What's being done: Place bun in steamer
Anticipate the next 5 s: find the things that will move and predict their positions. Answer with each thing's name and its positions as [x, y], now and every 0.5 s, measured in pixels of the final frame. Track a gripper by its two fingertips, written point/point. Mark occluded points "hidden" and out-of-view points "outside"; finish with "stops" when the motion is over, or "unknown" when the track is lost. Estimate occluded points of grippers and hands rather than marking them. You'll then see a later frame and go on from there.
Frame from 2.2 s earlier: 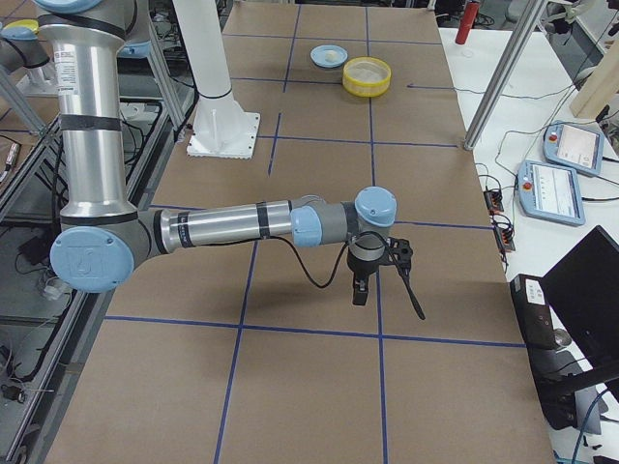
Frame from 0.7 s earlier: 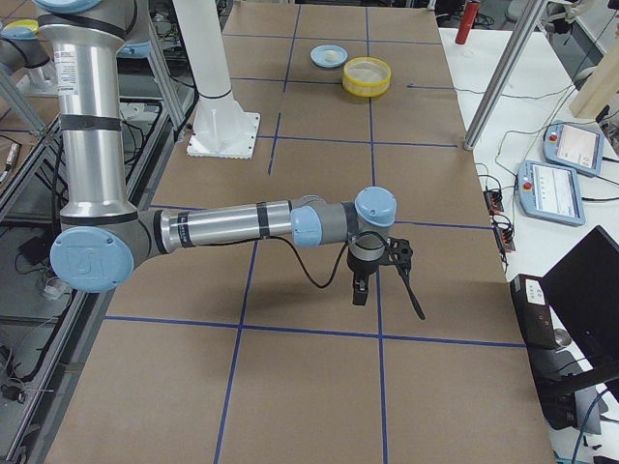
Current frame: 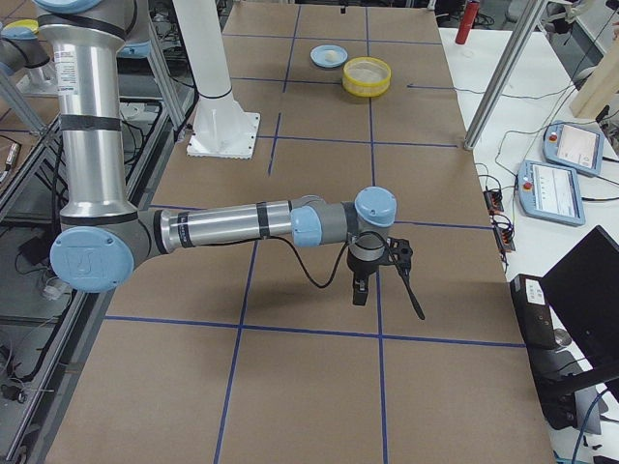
white bun: [331, 56] [331, 56] [331, 56] [331, 56] [331, 56] [331, 56] [331, 56] [331, 56] [331, 55] [331, 50] [334, 37]
robot's left gripper: [344, 14]/[341, 21] [337, 34]/[335, 42] [334, 47]/[332, 56] [334, 52]/[331, 60] [331, 55]/[328, 64] [329, 57]/[327, 65] [328, 60]/[327, 65] [328, 61]/[327, 64] [328, 61]/[328, 63] [326, 56]/[325, 58] [329, 43]/[328, 46]

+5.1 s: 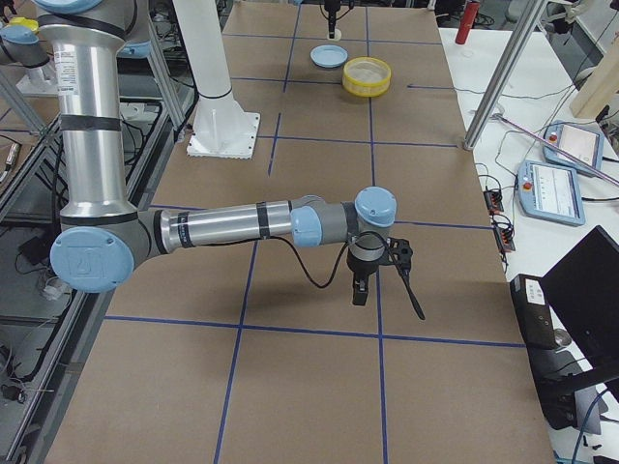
white bun: [335, 35] [349, 45] [362, 56] [361, 70] stops
robot's left gripper: [331, 41]/[330, 43] [349, 39]/[349, 42] [357, 60]/[357, 63] [357, 77]/[357, 79] [357, 78]/[357, 81] [358, 76]/[358, 81] [359, 69]/[360, 81] [370, 45]/[371, 55] outside/[371, 9] outside outside/[348, 4]

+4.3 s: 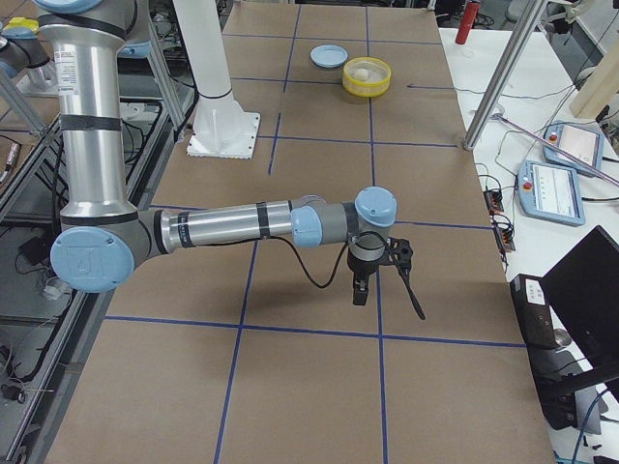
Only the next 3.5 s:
robot's left gripper: outside outside/[353, 2] outside/[347, 2] stops

